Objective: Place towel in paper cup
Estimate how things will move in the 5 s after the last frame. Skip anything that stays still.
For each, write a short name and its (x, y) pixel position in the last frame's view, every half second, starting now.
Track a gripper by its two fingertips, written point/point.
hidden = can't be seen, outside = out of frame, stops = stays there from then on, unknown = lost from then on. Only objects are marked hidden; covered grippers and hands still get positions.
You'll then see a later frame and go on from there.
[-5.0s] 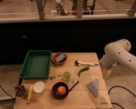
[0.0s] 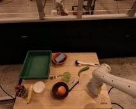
gray folded towel: (94, 88) (93, 88) (92, 88) (91, 88) (90, 88) (89, 88) (88, 88) (87, 88) (86, 88) (85, 88) (84, 88)
robot's right gripper: (98, 94)/(91, 81) (96, 91)/(92, 85) (95, 88)/(94, 87) (94, 88)/(93, 87) (92, 88)/(91, 87) (91, 89)/(89, 86) (90, 89)/(88, 86) (89, 90)/(86, 85) (88, 90)/(84, 84) (89, 91)/(82, 81) (88, 90)/(81, 80)

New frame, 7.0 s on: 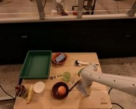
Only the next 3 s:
gray folded towel: (84, 88) (83, 87) (81, 85) (80, 84) (78, 82) (77, 81) (75, 80)
robot's right gripper: (88, 94)/(82, 83) (86, 89)/(84, 86) (86, 89)/(85, 88) (89, 86)/(88, 85) (89, 82)/(88, 80) (83, 81)/(82, 80) (78, 81)/(77, 80)

